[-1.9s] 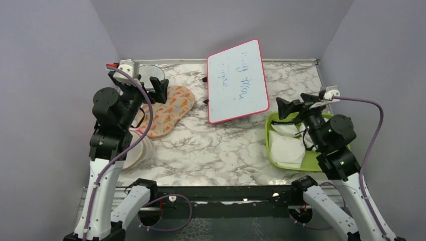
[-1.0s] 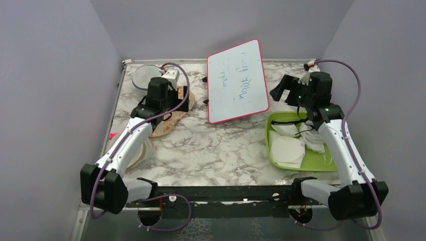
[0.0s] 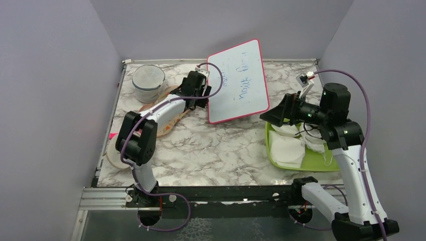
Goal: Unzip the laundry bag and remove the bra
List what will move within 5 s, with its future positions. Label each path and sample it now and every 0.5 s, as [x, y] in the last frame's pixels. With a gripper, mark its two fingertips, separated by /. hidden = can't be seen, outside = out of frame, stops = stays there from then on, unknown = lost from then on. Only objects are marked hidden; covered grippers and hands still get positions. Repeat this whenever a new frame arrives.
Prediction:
peach patterned mesh laundry bag: [164, 111] [164, 111] [164, 111] [165, 112] [171, 118] [182, 130] [188, 134] [189, 135] stops
robot's left gripper: [187, 96]/[200, 100] [186, 99]/[197, 104] [187, 102]/[194, 106] [188, 104]/[189, 105] [197, 112]/[198, 112] [202, 128]/[203, 129] [208, 132]/[208, 133] [208, 133]/[209, 134] stops
robot's right gripper: [261, 115]/[272, 112] [261, 119]/[273, 115] [262, 120]/[273, 116] [260, 129]/[271, 125] [255, 131]/[265, 126] [227, 143]/[234, 134] [214, 134]/[217, 127] [215, 136]/[217, 130] stops

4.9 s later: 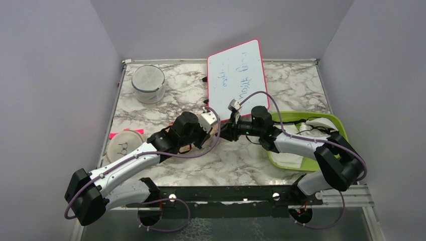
peach patterned mesh laundry bag: [191, 135] [191, 136] [194, 139] [196, 141] [198, 140] [200, 140] [203, 138] [205, 138] [204, 138] stops
robot's left gripper: [210, 135]/[211, 136] [210, 135]/[211, 137] [211, 140]/[218, 148] [208, 145]/[218, 152] [217, 147]/[222, 151] [218, 148]/[219, 149] [219, 147]/[220, 148] [215, 152]/[225, 160] [217, 155]/[220, 158] [215, 155]/[215, 155] [210, 155]/[211, 155]
robot's right gripper: [215, 135]/[216, 132] [215, 134]/[216, 134] [220, 149]/[220, 149] [224, 149]/[224, 149] [225, 150]/[225, 150] [229, 146]/[230, 145] [239, 139]/[239, 138] [231, 150]/[231, 150] [225, 154]/[225, 154] [224, 150]/[224, 150] [229, 142]/[230, 141]

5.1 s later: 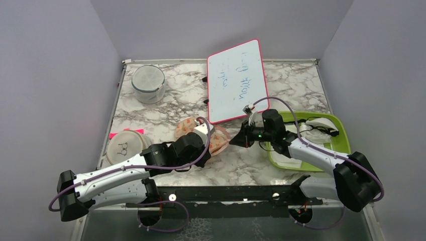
peach patterned mesh laundry bag: [202, 138] [204, 146] [203, 149] [202, 150] [200, 150] [198, 150] [205, 152] [204, 159] [204, 158] [203, 157] [206, 155]
robot's left gripper: [209, 155]/[210, 156] [207, 157]/[211, 159] [211, 154]/[218, 158] [215, 155]/[217, 156] [212, 159]/[213, 159] [212, 164]/[213, 165] [209, 159]/[223, 166] [210, 160]/[221, 165] [214, 164]/[217, 165] [212, 165]/[213, 165] [214, 161]/[215, 162]
robot's right gripper: [230, 141]/[230, 141] [228, 148]/[229, 148] [221, 156]/[222, 155] [220, 155]/[220, 155] [220, 146]/[220, 146] [217, 142]/[217, 141] [220, 150]/[221, 150] [221, 161]/[221, 161] [220, 160]/[221, 159] [224, 153]/[224, 152] [235, 142]/[235, 142]

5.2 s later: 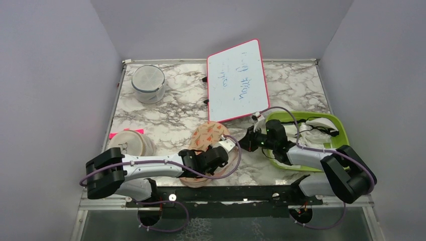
robot's left gripper: [214, 162]/[215, 162] [212, 161]/[218, 167] [220, 155]/[227, 161] [221, 156]/[222, 157] [218, 154]/[219, 155] [218, 155]/[218, 155] [218, 155]/[219, 155] [218, 155]/[219, 156] [217, 154]/[218, 154] [216, 154]/[217, 155] [216, 154]/[226, 163]
robot's right gripper: [236, 143]/[237, 142] [235, 148]/[236, 147] [239, 145]/[240, 145] [237, 150]/[240, 148] [232, 152]/[234, 149] [229, 152]/[230, 150] [227, 152]/[228, 151] [226, 151]/[227, 150] [227, 147]/[228, 146] [232, 138]/[233, 138] [235, 149]/[236, 149]

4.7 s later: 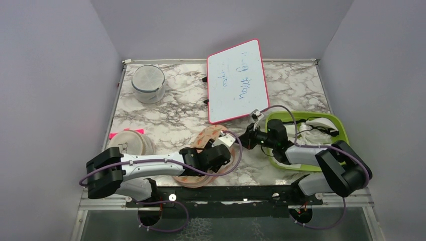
peach patterned mesh laundry bag: [204, 156] [202, 159] [201, 159] [198, 155] [197, 150] [197, 147] [197, 146] [194, 147] [191, 151] [189, 153] [193, 151]
robot's left gripper: [212, 155]/[218, 160] [223, 154]/[231, 160] [227, 155]/[228, 156] [222, 156]/[222, 157] [214, 159]/[219, 164] [226, 155]/[233, 162] [225, 158]/[226, 158] [219, 157]/[220, 158] [219, 157]/[219, 158] [217, 155]/[218, 155] [226, 153]/[227, 153]
robot's right gripper: [234, 140]/[234, 140] [235, 152]/[236, 151] [236, 153]/[237, 152] [237, 143]/[237, 143] [236, 150]/[237, 150] [236, 153]/[236, 152] [235, 151]/[236, 151] [230, 144]/[230, 144] [226, 143]/[226, 143] [224, 140]/[224, 140] [238, 133]/[243, 130]

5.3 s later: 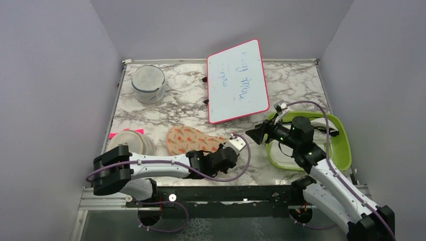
peach patterned mesh laundry bag: [198, 149] [201, 152] [203, 154] [202, 153] [202, 154] [202, 159] [203, 157] [206, 150] [209, 148] stops
robot's left gripper: [228, 157]/[231, 160] [211, 150]/[228, 161] [180, 133]/[201, 134] [170, 134]/[191, 133] [168, 137]/[190, 135] [169, 137]/[190, 135] [169, 137]/[190, 135] [169, 137]/[190, 135] [170, 135]/[192, 136] [170, 125]/[192, 129] [171, 122]/[193, 128]
robot's right gripper: [246, 131]/[255, 126] [240, 138]/[248, 131] [218, 171]/[224, 156] [201, 177]/[206, 158] [208, 167]/[209, 163] [202, 167]/[203, 163] [206, 166]/[207, 165] [231, 136]/[232, 136] [233, 133]/[247, 127] [227, 151]/[236, 145] [220, 158]/[229, 156]

